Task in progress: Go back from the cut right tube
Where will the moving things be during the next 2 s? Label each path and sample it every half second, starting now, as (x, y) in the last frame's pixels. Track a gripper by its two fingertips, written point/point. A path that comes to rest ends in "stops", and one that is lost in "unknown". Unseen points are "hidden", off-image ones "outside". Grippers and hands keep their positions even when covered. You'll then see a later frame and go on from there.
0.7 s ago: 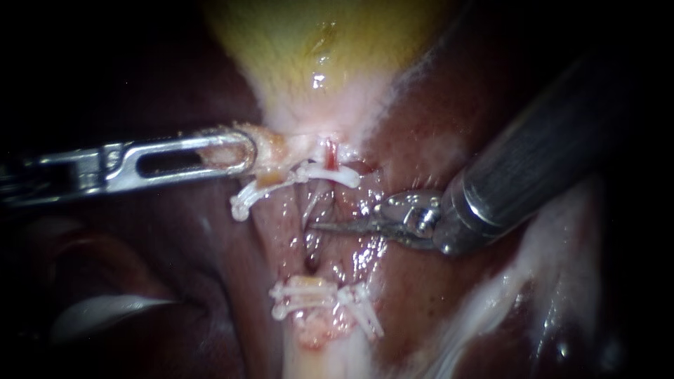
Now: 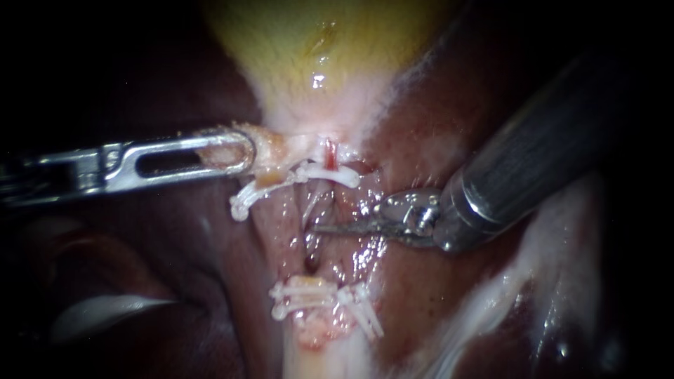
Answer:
right gripper: (312, 226)/(313, 230) (322, 223)/(327, 255) (355, 211)/(362, 262) (405, 190)/(412, 244) (420, 184)/(427, 239)

